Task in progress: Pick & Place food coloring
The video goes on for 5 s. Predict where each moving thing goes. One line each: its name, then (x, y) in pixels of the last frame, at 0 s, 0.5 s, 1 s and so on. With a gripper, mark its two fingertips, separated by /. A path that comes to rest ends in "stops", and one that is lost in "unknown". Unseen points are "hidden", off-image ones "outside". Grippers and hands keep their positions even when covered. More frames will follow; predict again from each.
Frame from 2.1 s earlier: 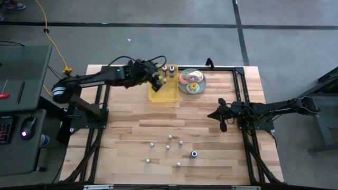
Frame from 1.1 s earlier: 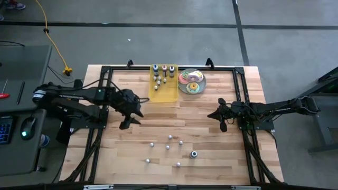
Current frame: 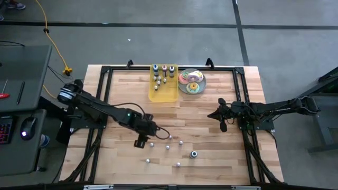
left gripper: (149, 139)/(155, 134) (148, 142)/(156, 139) (148, 145)/(156, 143) (148, 145)/(156, 145) (149, 145)/(155, 145) (150, 145)/(154, 145) (150, 144)/(154, 144) (150, 143)/(154, 143) (150, 142)/(154, 142) (150, 133)/(154, 133) (151, 112)/(155, 111)

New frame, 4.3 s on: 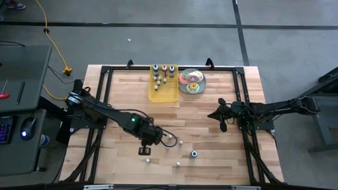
left gripper: (149, 141)/(154, 141) (150, 121)/(154, 120) (151, 100)/(155, 98) (153, 83)/(157, 80) (160, 81)/(164, 79) (167, 79)/(170, 77) (169, 81)/(173, 79) (170, 83)/(173, 81) stops

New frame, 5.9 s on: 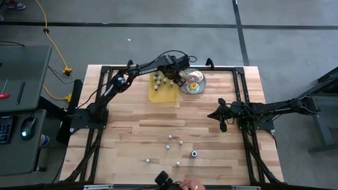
left gripper: (171, 82)/(177, 77) (164, 81)/(171, 76) (158, 80)/(165, 75) (148, 99)/(156, 98) (141, 119)/(149, 120) (138, 135)/(146, 138) (136, 148)/(143, 153) (142, 157)/(148, 161) (143, 158)/(149, 163) stops

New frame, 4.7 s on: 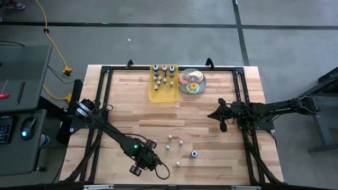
left gripper: (144, 159)/(151, 163) (145, 159)/(151, 163) (146, 160)/(150, 162) (146, 160)/(150, 162) (146, 160)/(150, 162) (145, 160)/(150, 161) (143, 154)/(147, 155) (144, 130)/(148, 129) (148, 105)/(152, 103) (153, 88)/(157, 85) (159, 80)/(163, 77)

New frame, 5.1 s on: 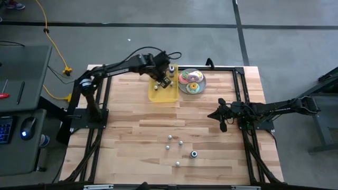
left gripper: (161, 78)/(164, 75) (164, 81)/(167, 78) (166, 84)/(170, 81) (166, 85)/(170, 83) (166, 86)/(170, 83) (166, 85)/(170, 82) (166, 85)/(171, 80) (165, 81)/(171, 77) (162, 78)/(168, 73) (159, 80)/(166, 76) (163, 96)/(171, 93)

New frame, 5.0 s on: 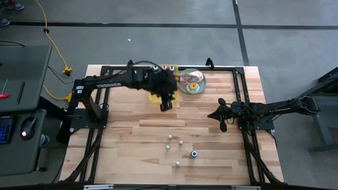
left gripper: (163, 96)/(171, 93) (167, 116)/(175, 117) (171, 134)/(179, 138) (174, 141)/(182, 144) (176, 141)/(184, 145) (178, 142)/(184, 145) (178, 142)/(183, 144) (178, 142)/(183, 144) (178, 141)/(182, 143) (176, 136)/(181, 138) (175, 131)/(179, 133)

